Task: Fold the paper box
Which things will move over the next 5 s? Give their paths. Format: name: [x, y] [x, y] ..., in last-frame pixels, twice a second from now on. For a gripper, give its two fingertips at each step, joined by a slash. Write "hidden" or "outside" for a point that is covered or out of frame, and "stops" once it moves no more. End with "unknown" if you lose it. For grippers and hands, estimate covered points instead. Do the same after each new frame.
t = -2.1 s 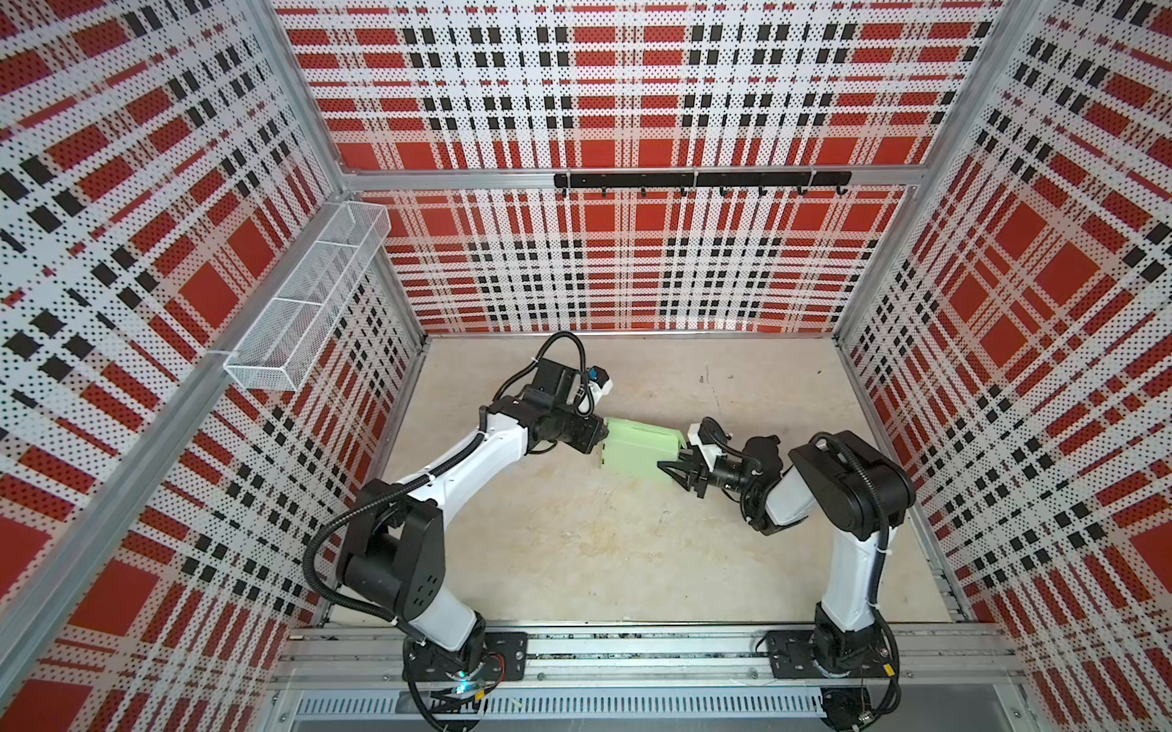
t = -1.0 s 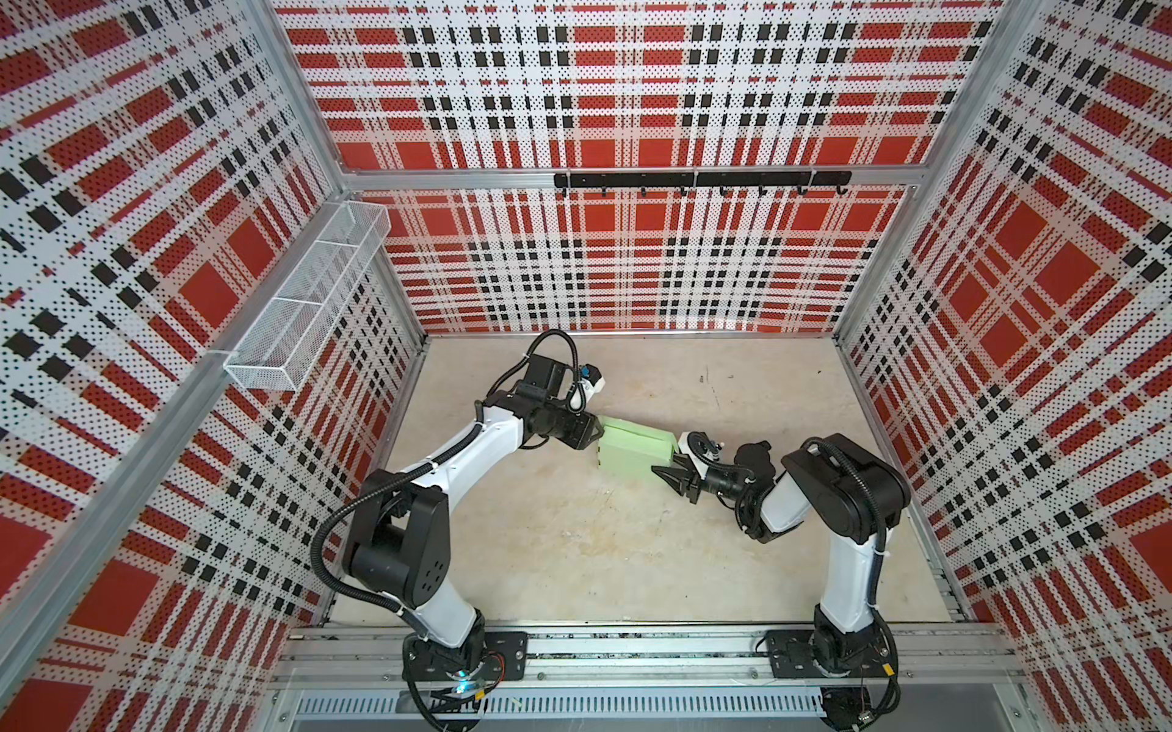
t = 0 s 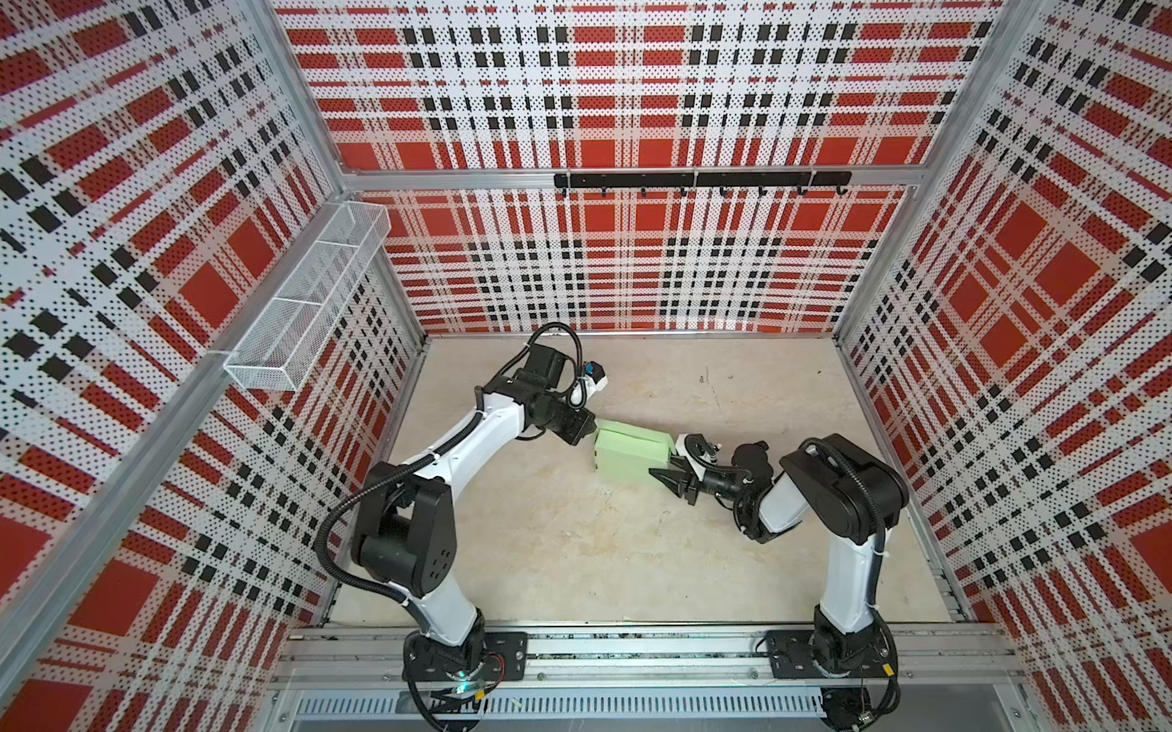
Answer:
light green paper box: [632, 448] [630, 448] [630, 451] [630, 452] [630, 454] [637, 455] [644, 457] [649, 460] stops
robot's left gripper: [593, 427]/[594, 428] [593, 428]/[593, 428] [594, 433]/[594, 433] [597, 433]/[597, 433] [597, 435]/[597, 435] [604, 439]/[604, 439] stops
robot's right gripper: [650, 471]/[656, 456] [648, 470]/[654, 455] [646, 472]/[653, 457] [647, 473]/[654, 458] [648, 473]/[655, 459] [652, 474]/[666, 453] [661, 478]/[680, 455] [675, 471]/[700, 449] [698, 453]/[720, 441] [681, 451]/[696, 446] [683, 458]/[691, 457]

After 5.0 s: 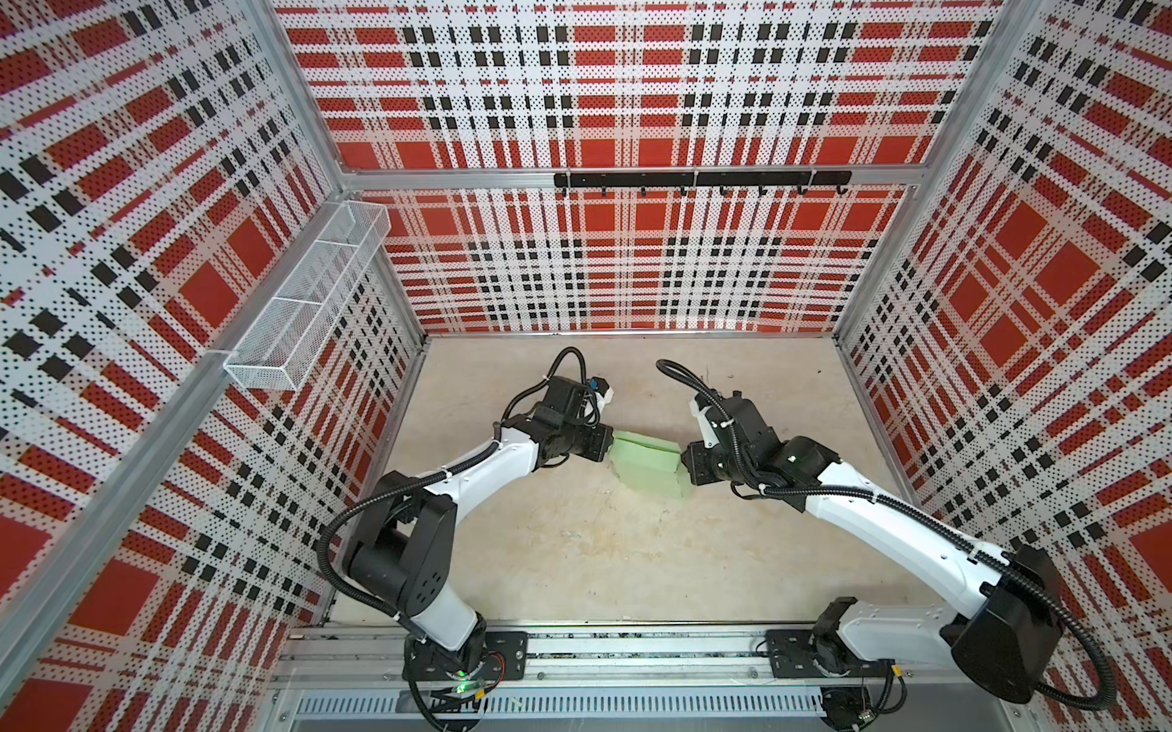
light green paper box: [650, 465] [650, 463] [650, 463] [651, 467] [648, 482] [647, 483] [646, 483] [646, 484] [644, 486] stops
robot's right gripper: [683, 458]/[691, 457] [681, 458]/[683, 458] [680, 458]/[681, 458] [686, 465]/[686, 465] [690, 477]/[690, 477] [686, 472]/[700, 473] [672, 480]/[700, 453] [684, 484]/[709, 443] [665, 496]/[682, 459] [658, 497]/[667, 466] [651, 499]/[658, 475]

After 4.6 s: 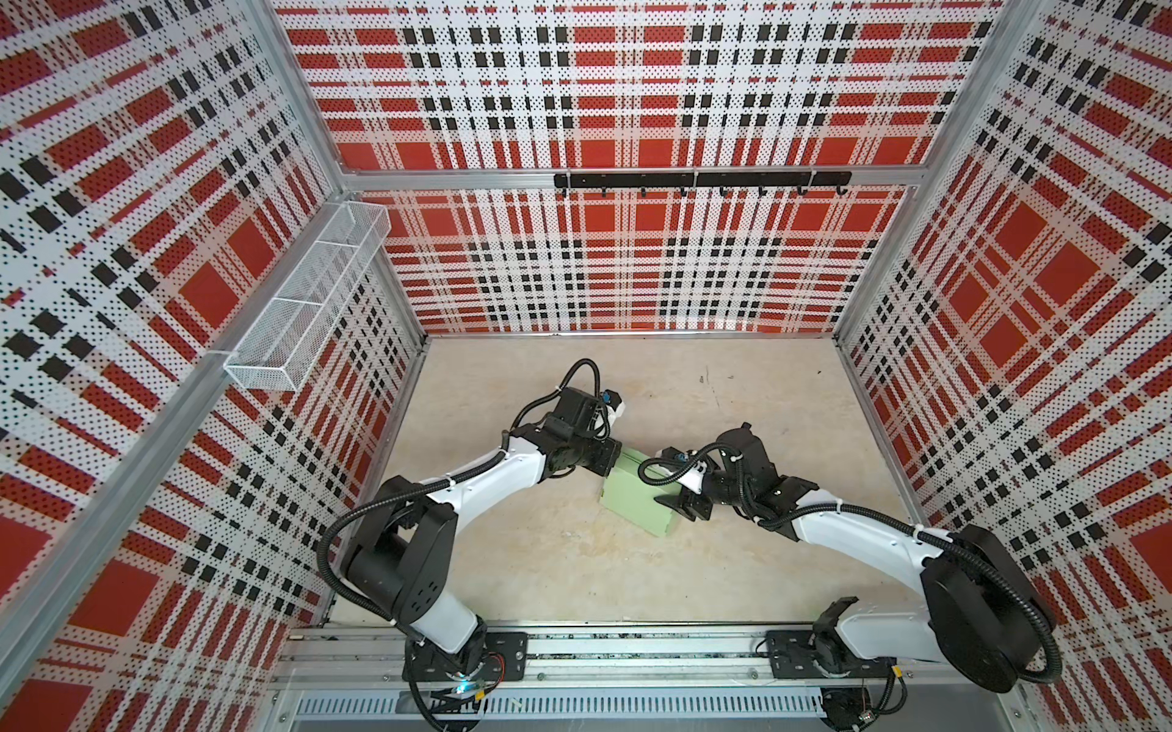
robot's left gripper: [617, 453]/[617, 453] [613, 455]/[613, 455] [607, 454]/[611, 456] [597, 449]/[604, 452] stops
robot's right gripper: [656, 500]/[664, 470] [650, 499]/[657, 476] [647, 499]/[653, 480] [640, 495]/[645, 479] [635, 491]/[641, 477] [634, 490]/[640, 476] [635, 500]/[642, 480] [642, 491]/[645, 482] [642, 488]/[644, 486] stops

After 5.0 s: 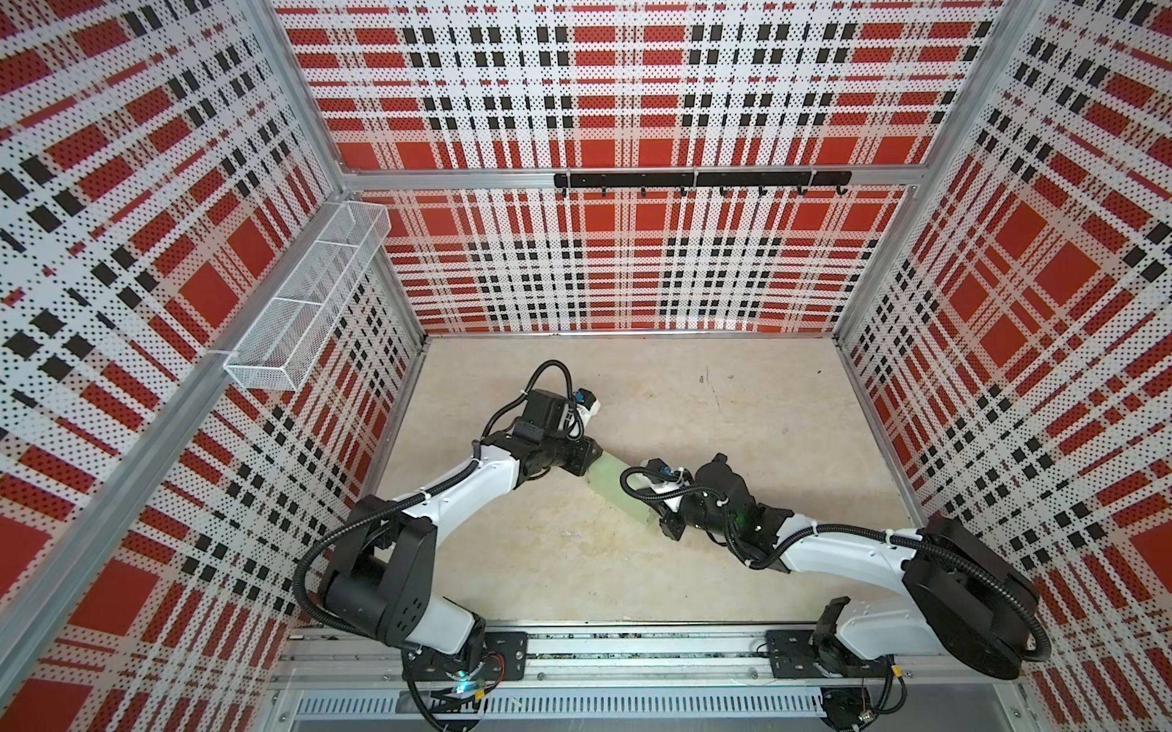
light green paper box: [624, 485] [625, 483] [626, 481] [628, 481] [629, 481] [630, 481] [632, 481] [633, 480] [634, 478] [638, 466] [643, 454]
robot's left gripper: [591, 448]/[601, 453] [594, 449]/[601, 454] [594, 453]/[596, 455] [599, 452]/[601, 454] [598, 451]/[603, 455] [573, 438]/[586, 445] [525, 429]/[554, 438] [508, 422]/[541, 430] [485, 418]/[521, 422] [475, 417]/[512, 420] [467, 418]/[504, 420]
robot's right gripper: [639, 495]/[639, 494] [639, 492]/[639, 492] [640, 494]/[641, 493] [655, 480]/[655, 480] [656, 487]/[656, 487] [650, 463]/[665, 446] [632, 478]/[659, 449] [627, 489]/[650, 464] [633, 485]/[644, 470] [643, 456]/[645, 438] [654, 460]/[653, 442]

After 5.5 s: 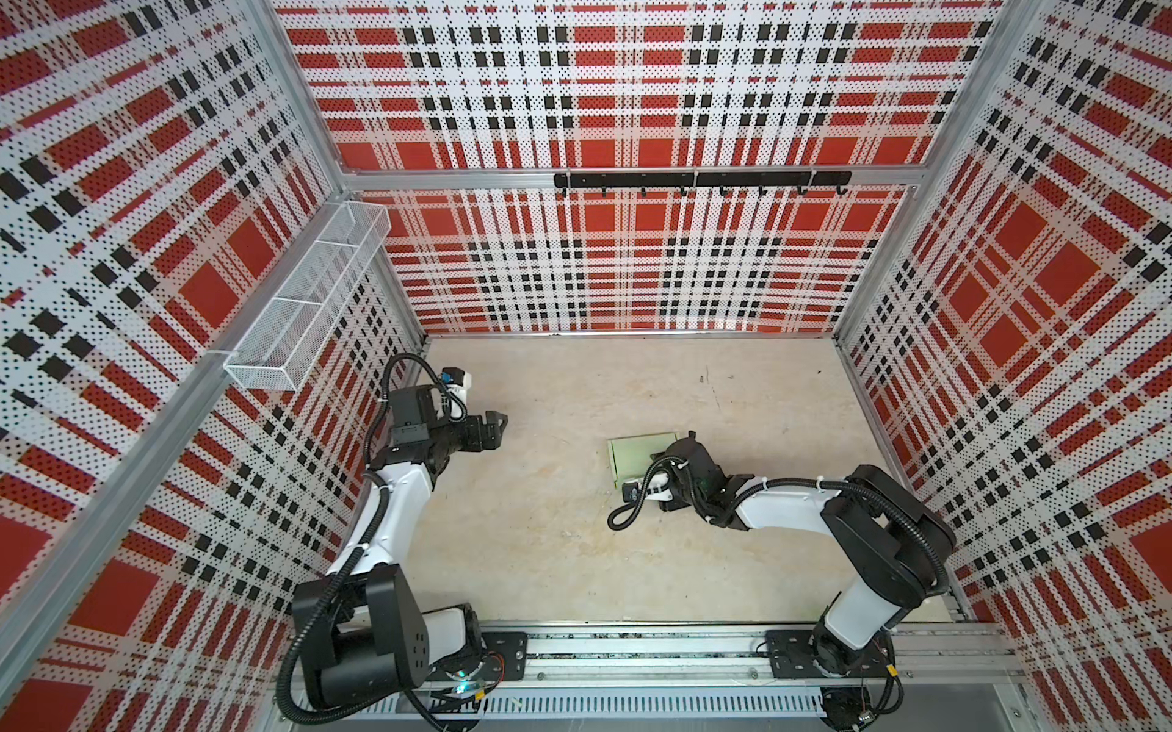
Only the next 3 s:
robot's left gripper: [467, 418]/[505, 419] [468, 419]/[506, 420] [497, 416]/[536, 429] [497, 421]/[536, 434] [498, 428]/[537, 439] [490, 429]/[532, 436] [481, 422]/[524, 425]
robot's right gripper: [657, 487]/[653, 458] [640, 495]/[639, 452] [620, 479]/[621, 437] [642, 468]/[651, 424] [713, 440]/[747, 414] [752, 434]/[796, 425] [768, 428]/[813, 430]

